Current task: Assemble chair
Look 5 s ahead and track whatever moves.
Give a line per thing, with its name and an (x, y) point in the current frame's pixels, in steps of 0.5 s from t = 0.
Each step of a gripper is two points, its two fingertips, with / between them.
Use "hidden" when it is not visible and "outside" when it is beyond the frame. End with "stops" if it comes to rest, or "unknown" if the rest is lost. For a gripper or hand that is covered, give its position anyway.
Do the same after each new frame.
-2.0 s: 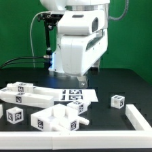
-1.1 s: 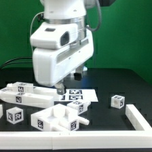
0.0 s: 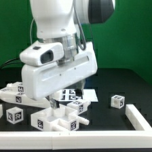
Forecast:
white chair seat: (57, 118) (58, 119) (58, 119) (58, 119) (63, 121) (75, 119) (86, 116) (92, 116) (98, 116) (104, 115) (111, 120)
gripper: (56, 106)/(76, 95) (60, 118)/(79, 108) (61, 124)/(81, 114) (67, 121)/(75, 117) (81, 118)/(82, 117) (85, 116)/(86, 116) (94, 110)/(94, 110) (92, 111)/(92, 110) (89, 112)/(88, 112) (86, 113)/(85, 113) (89, 115)/(88, 115)

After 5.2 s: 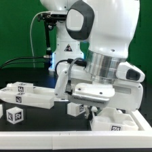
white chair seat: (114, 121) (116, 123) (119, 124) (119, 124) stops
gripper: (92, 120)/(91, 120) (93, 122)/(91, 121) (96, 126)/(95, 125) (100, 126)/(90, 124) (105, 110)/(79, 101) (103, 112)/(78, 100) (95, 116)/(81, 101) (86, 114)/(87, 101) (84, 113)/(93, 102) (79, 106)/(98, 101) (77, 101)/(102, 100)

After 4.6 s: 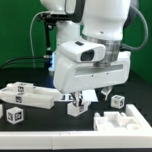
short white chair leg: (78, 108) (78, 108) (78, 108) (78, 108) (78, 108) (78, 108) (78, 108) (79, 107) (80, 104) (83, 99) (91, 91)
gripper: (79, 105)/(100, 101) (74, 100)/(100, 101) (76, 98)/(102, 101) (67, 95)/(91, 97) (62, 100)/(84, 103) (64, 99)/(85, 103) (64, 102)/(82, 108) (64, 104)/(80, 110) (68, 106)/(75, 109) (76, 92)/(84, 93) (80, 91)/(89, 92)

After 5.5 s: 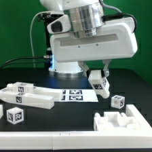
short white chair leg: (100, 84) (111, 84) (120, 85) (124, 90) (127, 93) (133, 101) (136, 107) (136, 110) (137, 112) (136, 112) (134, 112)
gripper: (92, 77)/(102, 76) (105, 71)/(118, 70) (111, 74)/(124, 73) (120, 77)/(133, 76) (120, 82)/(133, 81) (127, 91)/(140, 90) (130, 96)/(141, 94) (131, 97)/(142, 96) (131, 101)/(142, 100) (131, 102)/(143, 101) (120, 104)/(147, 102)

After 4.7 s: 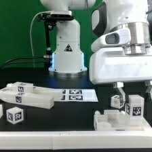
short white chair leg: (134, 112) (134, 112) (135, 112) (135, 112) (135, 113) (136, 114) (136, 114) (136, 114) (137, 115) stops
gripper: (129, 102)/(145, 101) (118, 106)/(145, 104) (125, 106)/(150, 104) (130, 106)/(144, 106) (128, 106)/(138, 108) (126, 104)/(145, 108) (124, 104)/outside (124, 108)/outside (131, 107)/(145, 107) (133, 107)/(144, 110) (129, 106)/(147, 111)

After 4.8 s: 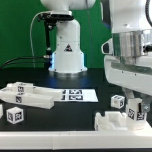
gripper: (134, 107)/(143, 110) (124, 106)/outside (124, 109)/outside (129, 109)/(147, 108) (132, 108)/(143, 110) (134, 107)/(143, 111) (125, 107)/outside (126, 110)/outside (131, 110)/(151, 111) (132, 110)/(145, 113) (134, 109)/(144, 113)

